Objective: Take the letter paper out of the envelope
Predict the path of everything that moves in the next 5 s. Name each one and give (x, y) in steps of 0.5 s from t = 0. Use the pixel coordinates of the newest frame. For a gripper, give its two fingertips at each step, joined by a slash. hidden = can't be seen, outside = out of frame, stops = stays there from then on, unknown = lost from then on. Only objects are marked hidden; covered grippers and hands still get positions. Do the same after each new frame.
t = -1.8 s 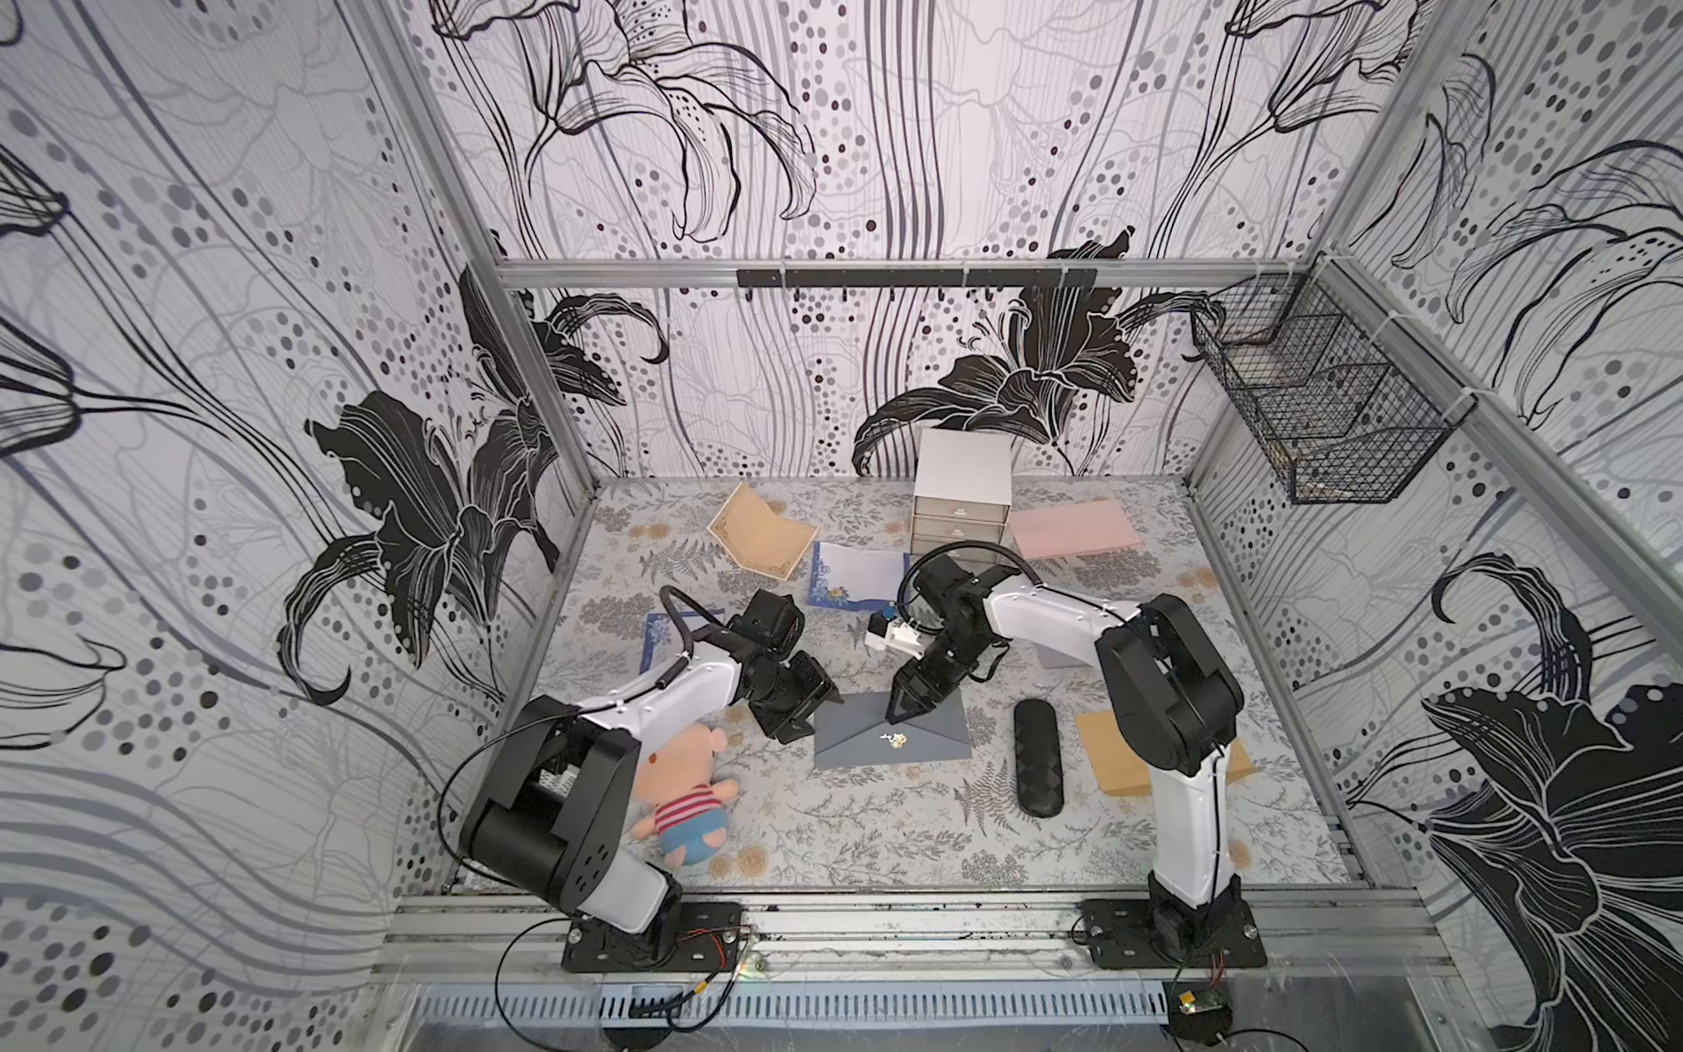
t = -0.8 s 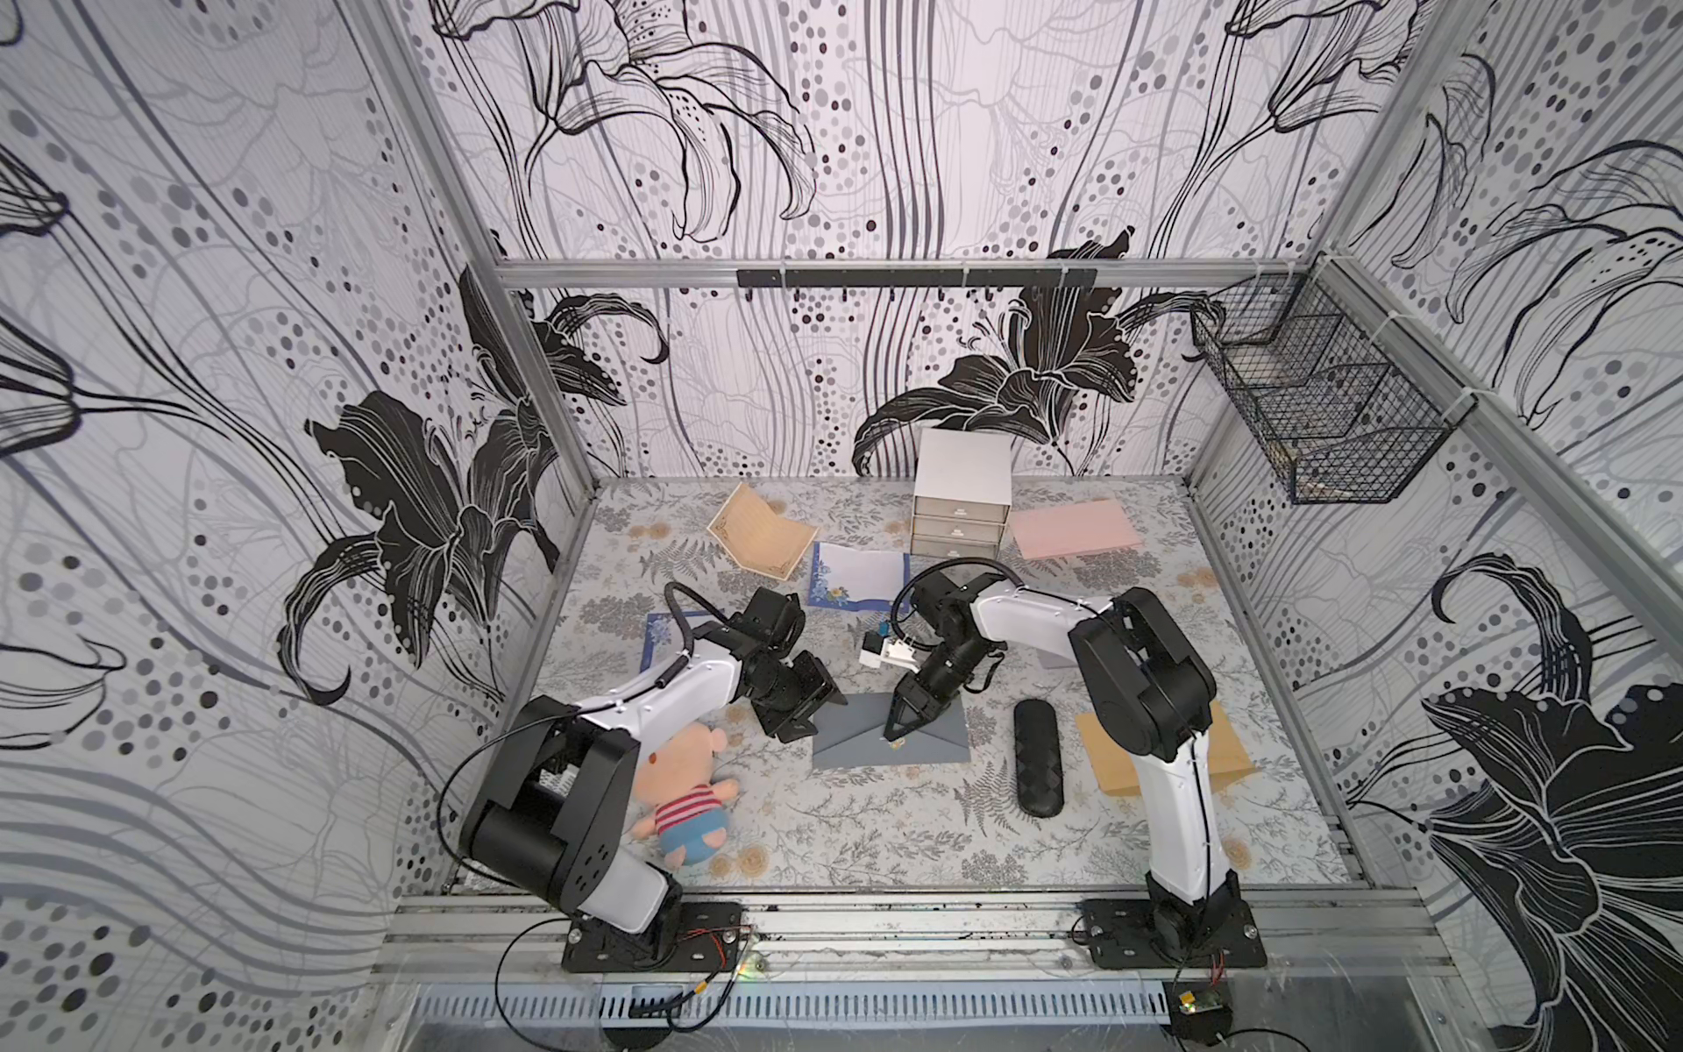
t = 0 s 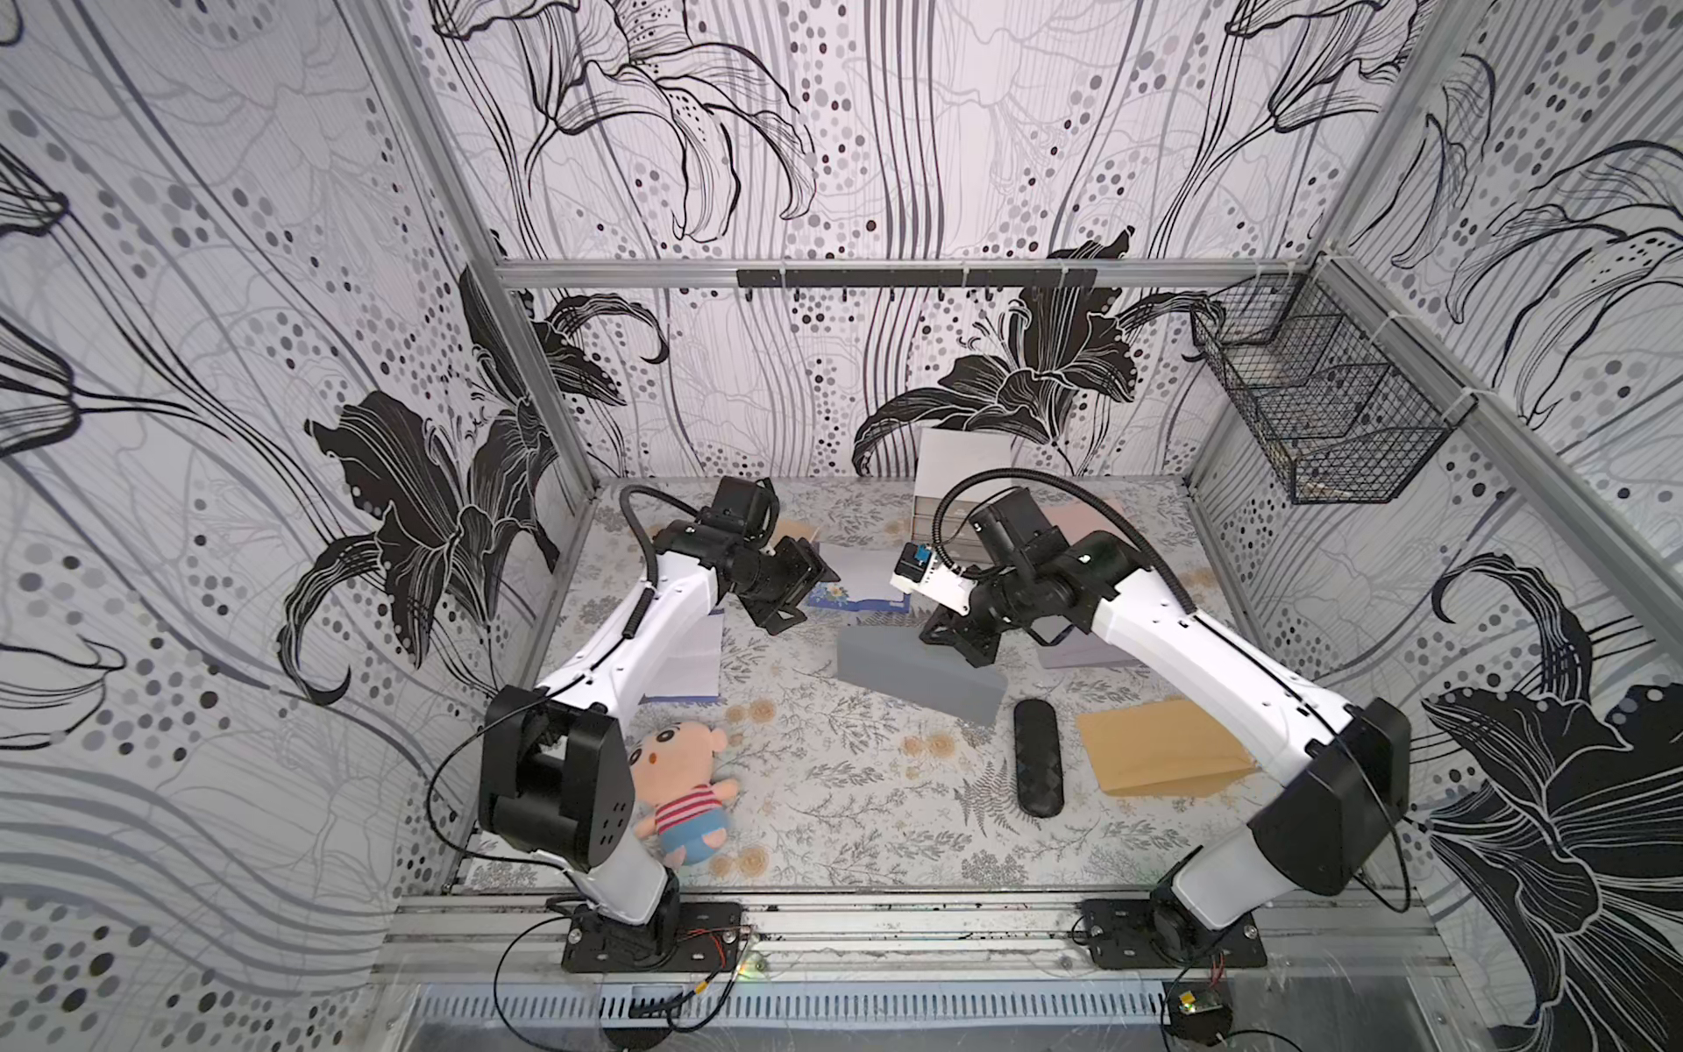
grey envelope: (920, 673) (913, 622) (915, 615) (913, 606) (925, 524) (945, 511) (963, 498) (971, 500) (1003, 496) (950, 586) (907, 643)
cream folded letter paper: hidden hidden hidden hidden hidden (934, 513) (947, 506) (953, 507) (988, 497) (944, 594) (907, 655)
robot's left gripper: (808, 616)/(840, 581) (823, 631)/(843, 585) (841, 626)/(852, 576) (859, 614)/(862, 593) (863, 519)/(863, 518) (884, 459)/(884, 458) (891, 457)/(891, 457) (895, 474)/(895, 473) (869, 498)/(876, 473) (874, 548)/(886, 530) (881, 600)/(892, 584)
robot's right gripper: (923, 640)/(923, 638) (934, 619)/(934, 617) (908, 603)/(908, 601) (909, 607)/(909, 605) (917, 636)/(952, 589) (972, 535)/(998, 576) (984, 530)/(983, 579) (975, 529)/(973, 547) (1021, 480)/(1022, 481) (959, 589)/(959, 589) (931, 631)/(931, 631)

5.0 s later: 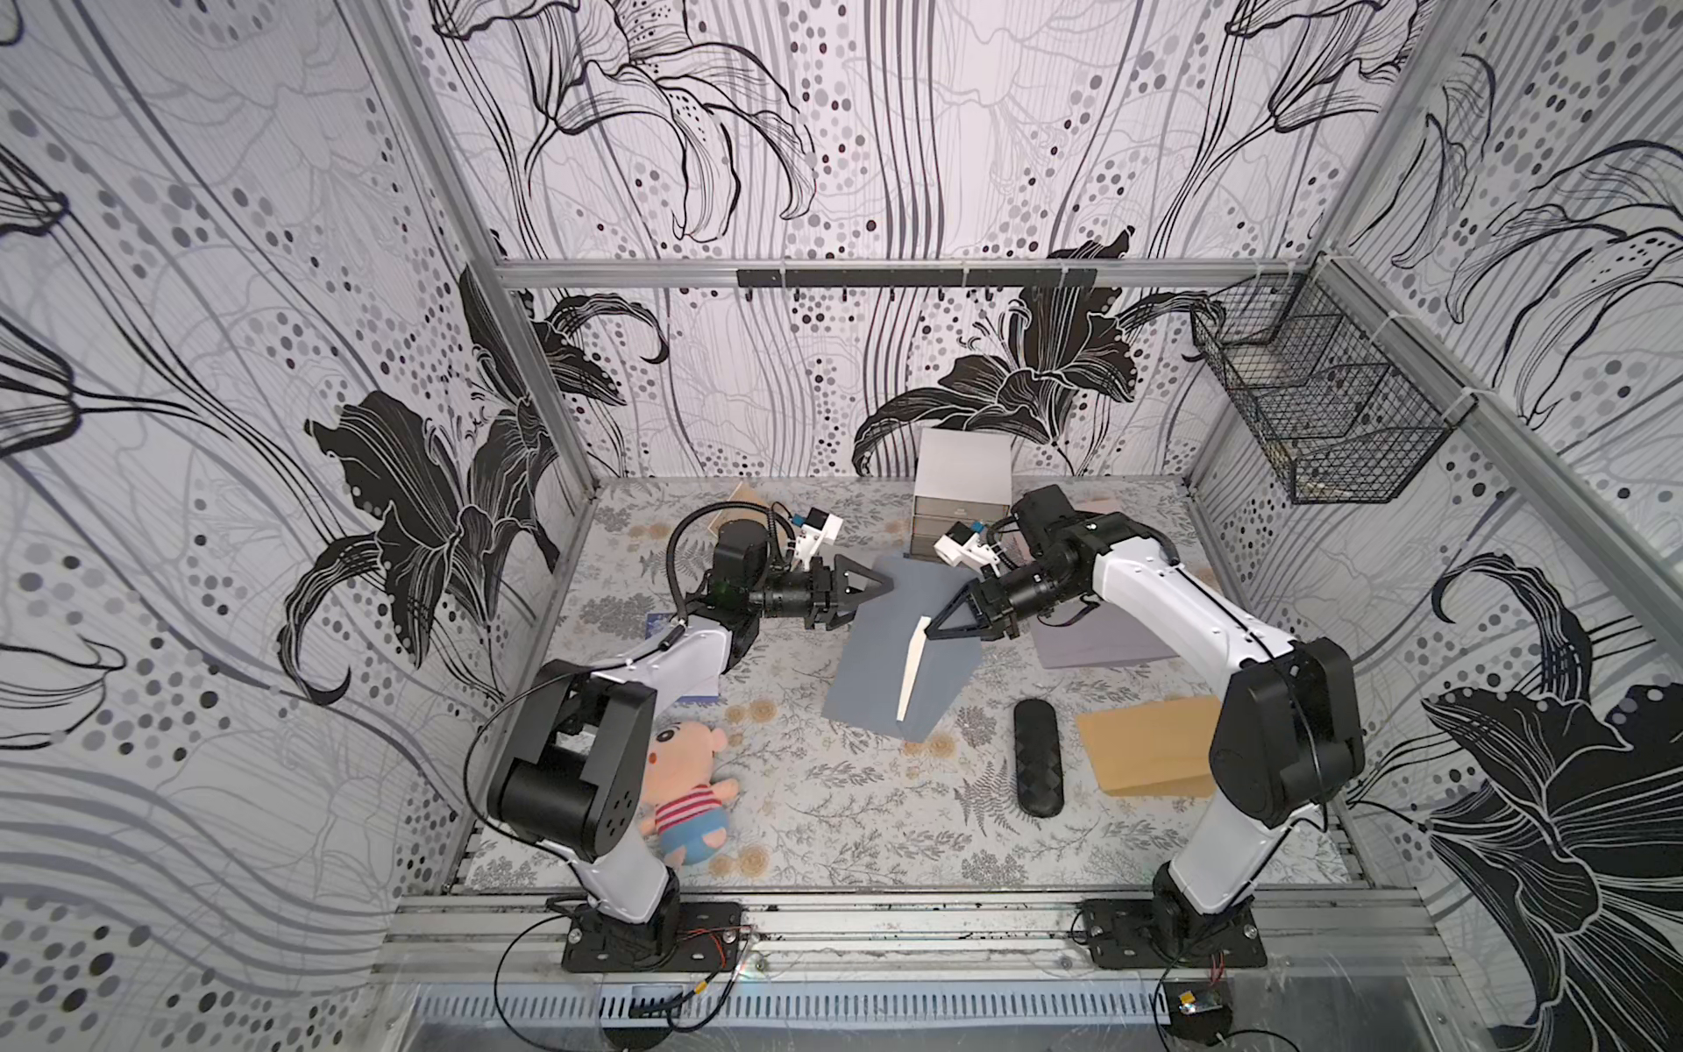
grey envelope: (905, 644) (893, 648) (897, 629) (907, 550) (918, 544) (924, 547) (937, 548) (952, 541) (957, 519) stops
cream folded letter paper: (905, 657) (895, 661) (899, 642) (910, 558) (920, 552) (925, 554) (936, 555) (949, 548) (955, 530) (955, 526) hidden
robot's left gripper: (882, 600)/(892, 585) (875, 625)/(882, 616) (879, 599)/(879, 598) (878, 526)/(878, 525) (885, 519)/(885, 518) (891, 521)/(891, 520) (894, 528)/(894, 527) (870, 545)/(885, 516) (937, 531)/(968, 507) (940, 543)/(970, 524) (943, 543)/(957, 534)
robot's right gripper: (928, 633)/(928, 633) (916, 642)/(917, 642) (919, 611)/(923, 616) (937, 591)/(952, 605) (938, 562)/(951, 575) (936, 587)/(944, 598) (942, 579)/(943, 580) (988, 564)/(990, 564) (994, 548)/(995, 548) (977, 557)/(978, 557) (964, 565)/(966, 565)

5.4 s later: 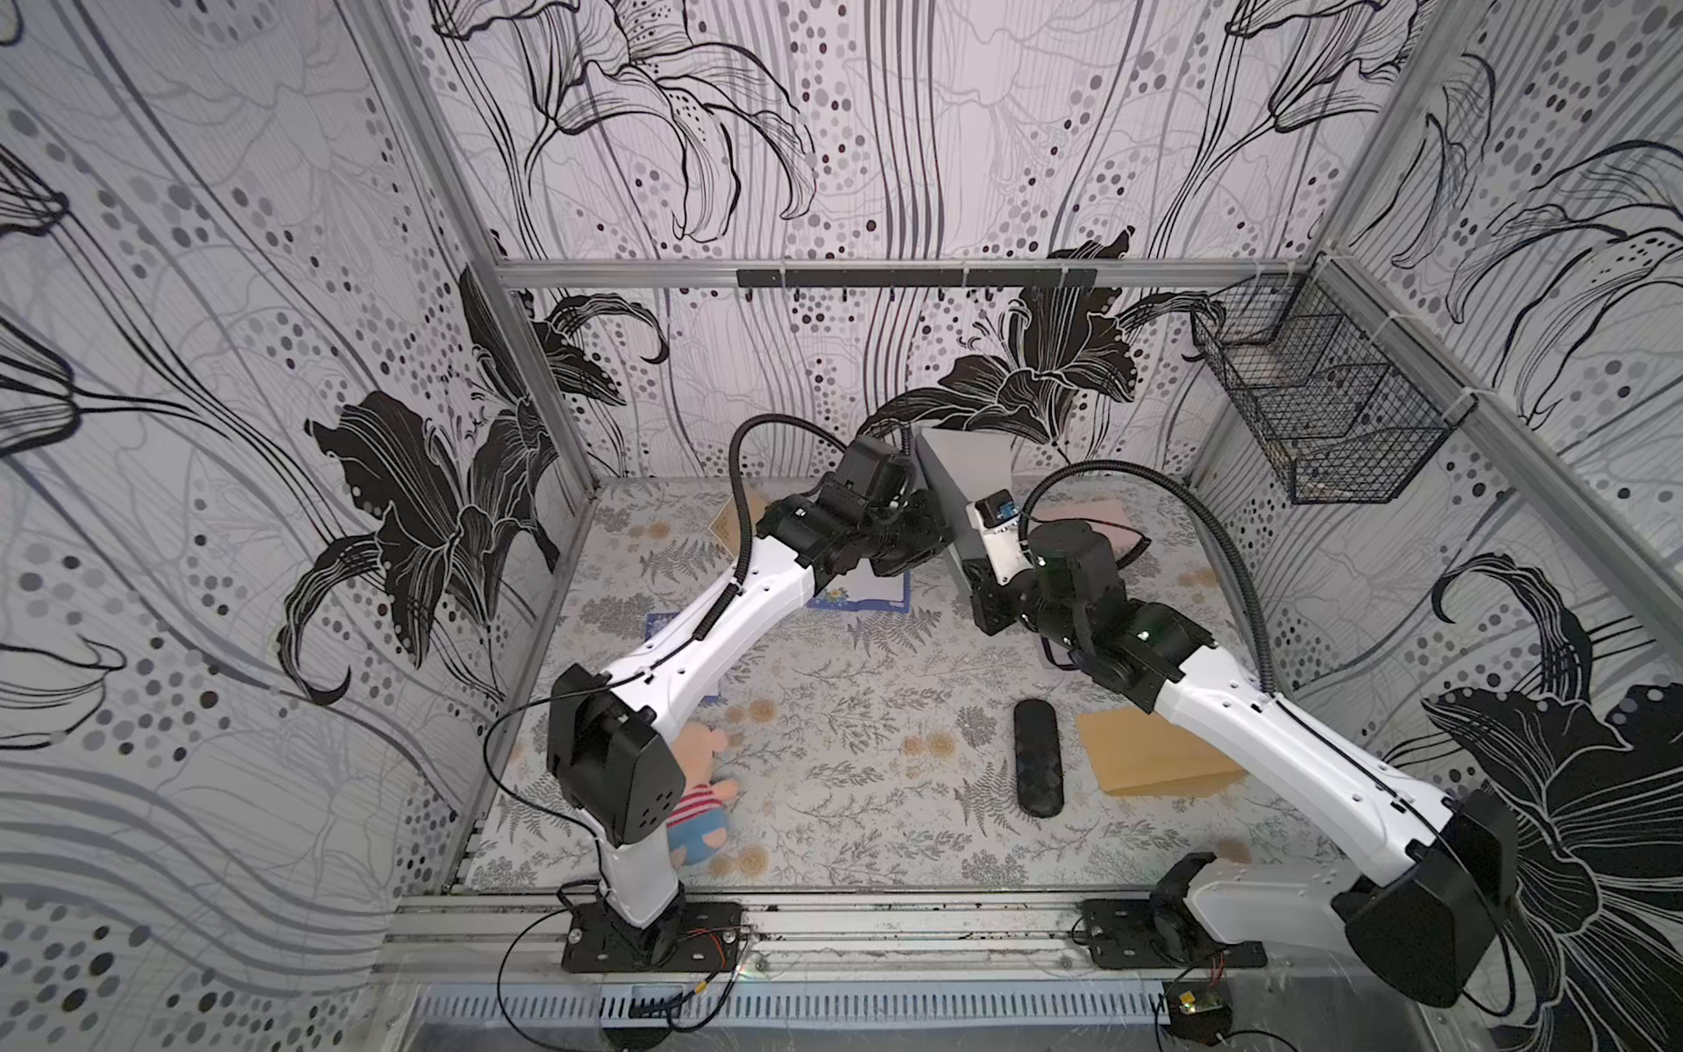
grey envelope: (952, 521) (952, 531) (952, 541) (954, 555) (963, 594) (973, 634) (970, 661) (955, 664) stops
robot's left gripper: (949, 539)/(950, 539) (947, 549)/(948, 549) (940, 561)/(948, 555) (938, 560)/(942, 557) (939, 558)/(940, 557) (967, 493)/(968, 493) (909, 539)/(910, 538) (903, 545)/(904, 544) (902, 548)/(903, 548) (907, 547)/(908, 546) (919, 535)/(920, 534)
robot's right gripper: (963, 567)/(964, 566) (963, 575)/(964, 574) (961, 582)/(962, 581) (960, 586)/(961, 586) (959, 588)/(960, 587) (991, 618)/(992, 618) (982, 683)/(983, 683) (977, 679)/(993, 691) (1002, 642)/(1024, 654) (1000, 561)/(1023, 581) (983, 540)/(994, 568)

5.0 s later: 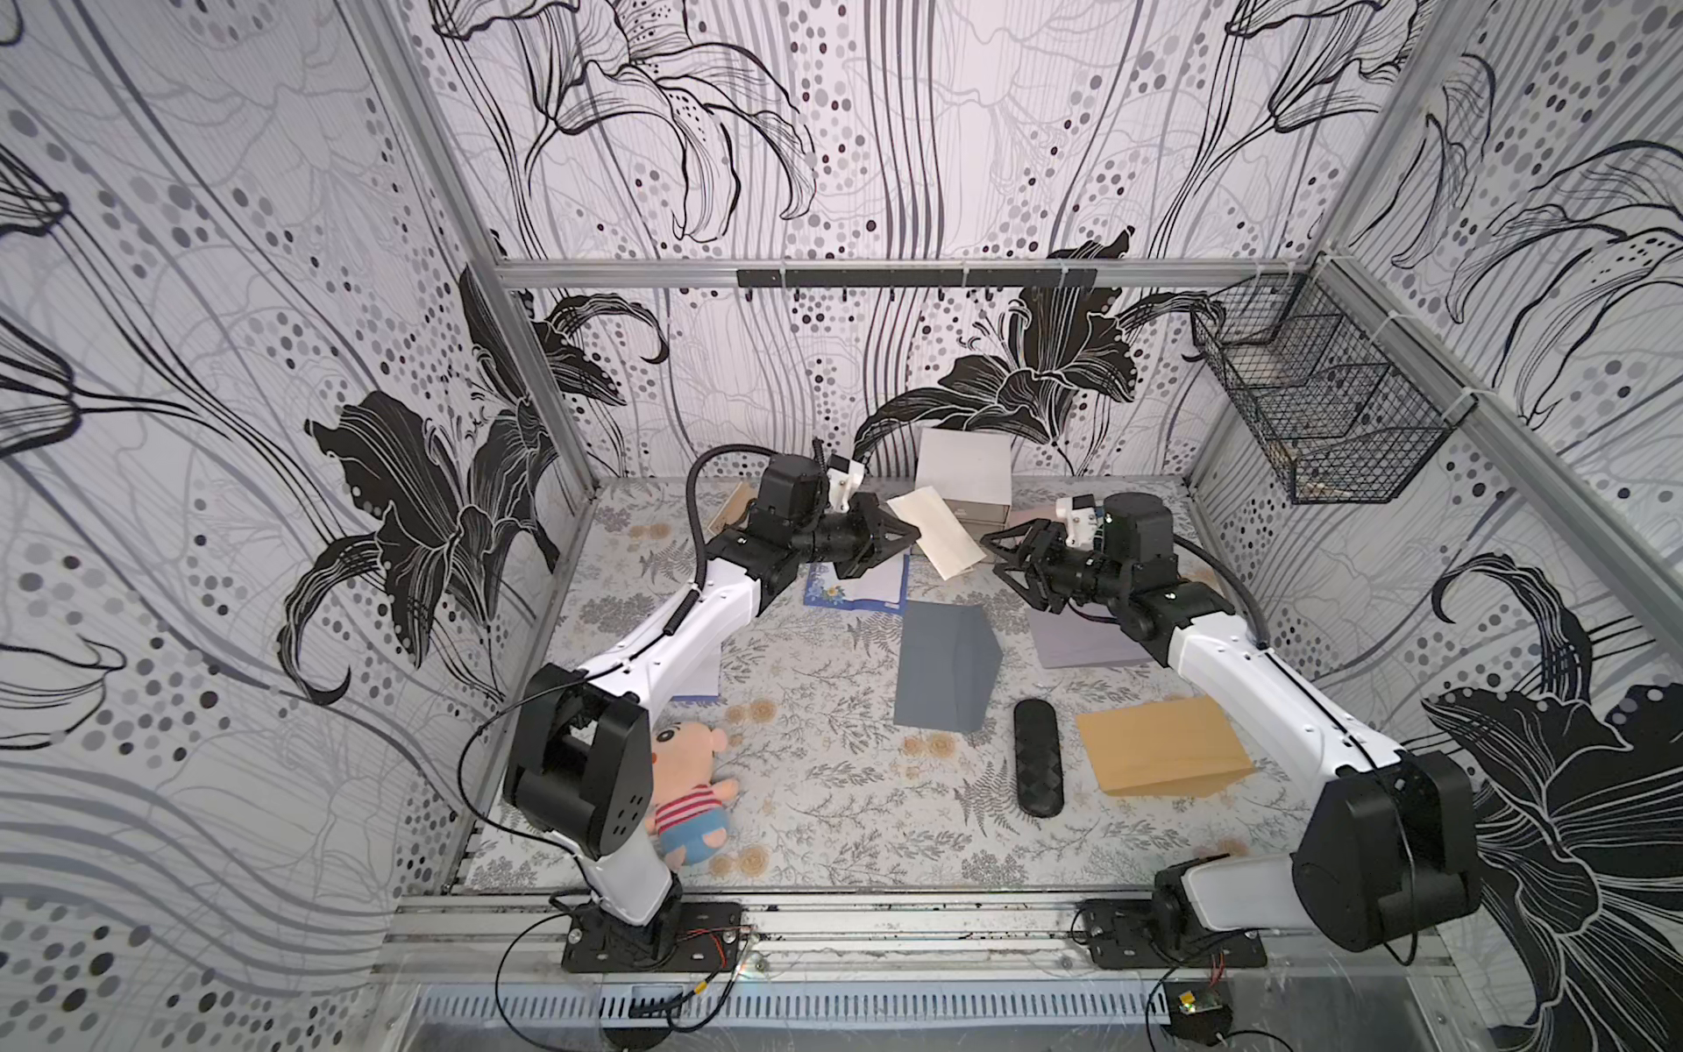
cream folded letter paper: (936, 531) (947, 533) (955, 531) (963, 519) (963, 524) (963, 568) (865, 629) (820, 673) (816, 693) (817, 712) (822, 724)
robot's left gripper: (919, 535)/(920, 534) (931, 542)/(932, 542) (934, 539)/(934, 539) (945, 539)/(945, 539) (939, 548)/(951, 526) (865, 550)/(884, 513) (789, 581)/(805, 557) (765, 648)/(780, 629) (757, 660)/(771, 644) stops
robot's right gripper: (983, 540)/(994, 568) (979, 534)/(986, 558) (982, 544)/(985, 560) (968, 543)/(970, 556) (967, 554)/(967, 555) (950, 595)/(951, 594) (862, 667)/(863, 666) (822, 702)/(823, 701) (817, 728)/(817, 727) (805, 754)/(806, 753) (807, 767)/(807, 766)

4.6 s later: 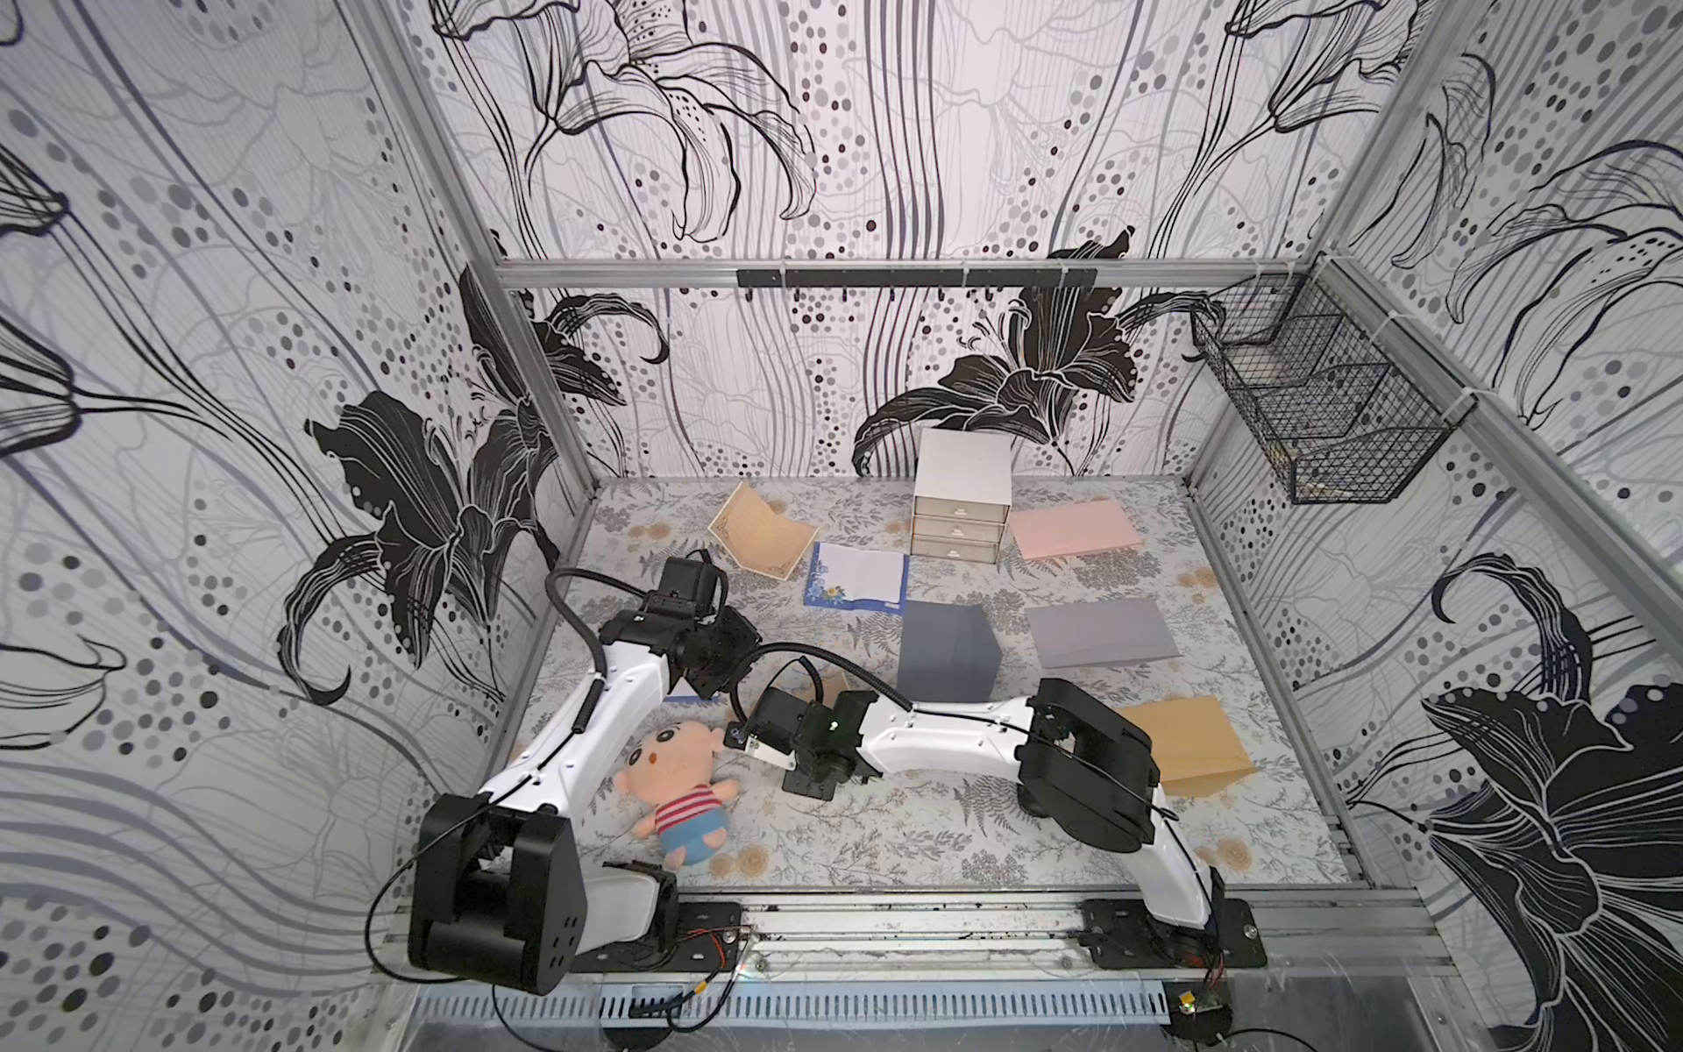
robot's left gripper: (752, 667)/(765, 653) (747, 654)/(760, 640) (740, 638)/(755, 623) (745, 638)/(759, 624) (768, 664)/(785, 646) (699, 620)/(749, 574) (585, 653)/(652, 614) (598, 657)/(662, 629) (618, 636)/(681, 616) (629, 624)/(691, 608) (629, 624)/(691, 608)
robot's right gripper: (804, 759)/(804, 758) (808, 767)/(808, 766) (822, 766)/(829, 746) (806, 754)/(821, 721) (883, 670)/(905, 661) (1038, 566)/(1113, 581) (1116, 609)/(1194, 621) (1114, 650)/(1184, 660) (1096, 627)/(1161, 636) stops

